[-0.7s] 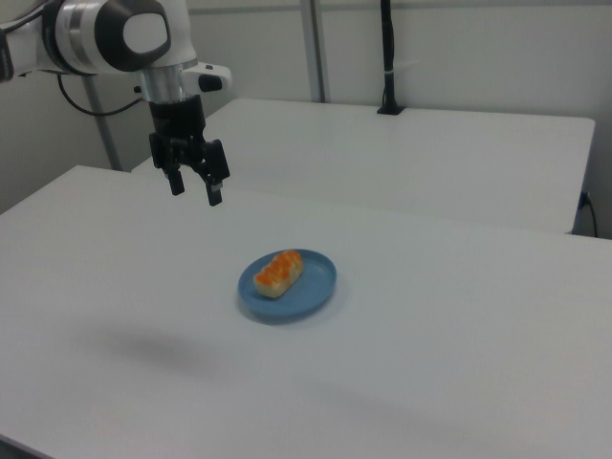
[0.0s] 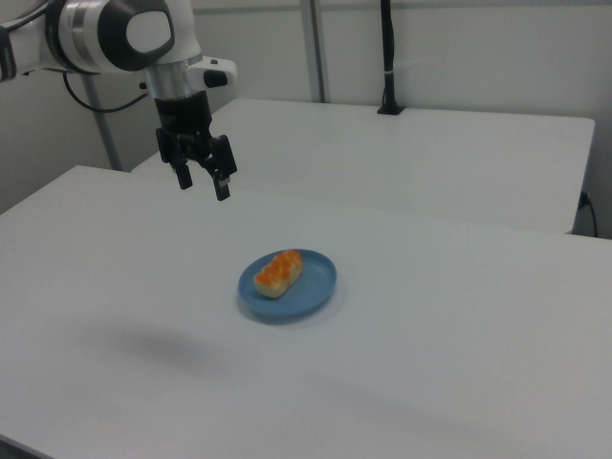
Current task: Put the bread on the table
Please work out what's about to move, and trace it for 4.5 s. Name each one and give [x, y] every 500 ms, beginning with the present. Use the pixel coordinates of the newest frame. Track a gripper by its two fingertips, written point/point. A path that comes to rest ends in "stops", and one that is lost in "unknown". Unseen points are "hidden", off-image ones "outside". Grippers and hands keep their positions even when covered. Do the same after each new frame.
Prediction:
orange-topped bread roll: [278, 273] [278, 273] [279, 274] [282, 278] [312, 307] [343, 336] [393, 429] [397, 432] [400, 433] [404, 434]
gripper: [224, 199]/[190, 189] [257, 216]/[224, 204] [292, 264]/[262, 251] [293, 280]/[272, 273] [292, 268]/[280, 265] [354, 332]/[334, 330] [409, 429]/[382, 425] [439, 425]/[381, 418] [336, 271]/[287, 262] [240, 206]/[199, 201]

